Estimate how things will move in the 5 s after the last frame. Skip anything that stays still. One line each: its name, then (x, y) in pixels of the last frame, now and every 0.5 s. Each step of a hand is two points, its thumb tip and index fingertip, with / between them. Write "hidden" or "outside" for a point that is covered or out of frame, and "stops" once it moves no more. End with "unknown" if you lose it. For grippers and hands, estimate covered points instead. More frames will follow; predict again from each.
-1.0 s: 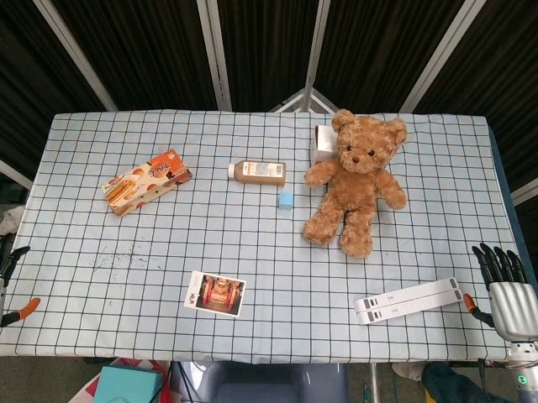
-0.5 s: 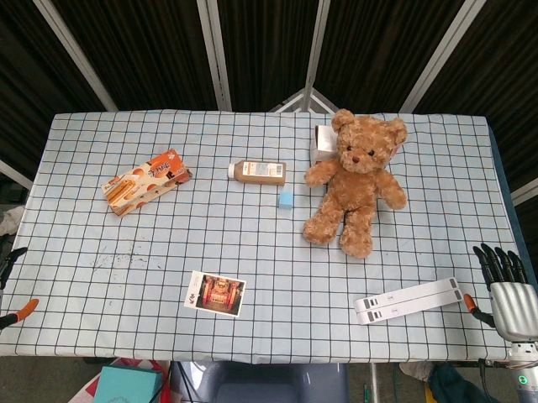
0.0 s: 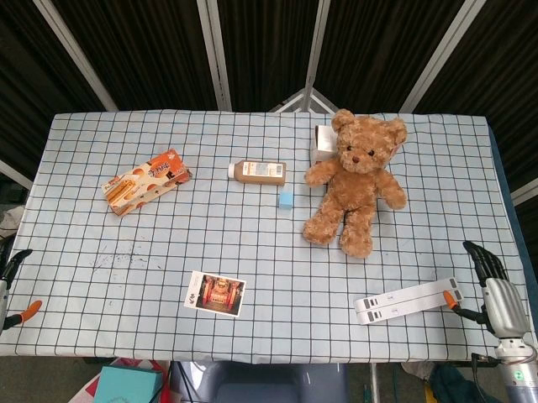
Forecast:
left robot hand: (40, 301)/(32, 250) (39, 298)/(30, 247) (36, 296)/(26, 244) (34, 294)/(24, 243) (35, 294)/(24, 243) (35, 293)/(25, 242) (36, 293)/(26, 242) stops
right robot hand: (446, 291)/(464, 243) (420, 240)/(435, 205) (405, 216)/(420, 189) (389, 208)/(403, 188) (387, 206)/(401, 190) (386, 199)/(398, 185) (388, 196)/(395, 183) (388, 197)/(394, 183) (391, 198)/(397, 184) (392, 198)/(397, 184) (388, 191)/(393, 176)

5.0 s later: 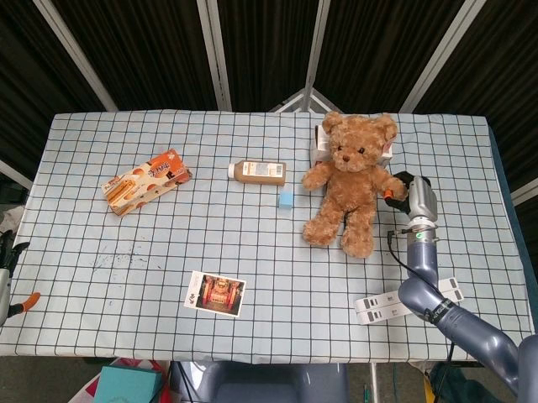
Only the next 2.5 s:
right robot hand: (388, 191)/(393, 176) (386, 188)/(390, 173) (385, 192)/(390, 176) (391, 197)/(402, 169) (422, 218)/(444, 181) (449, 238)/(473, 200)

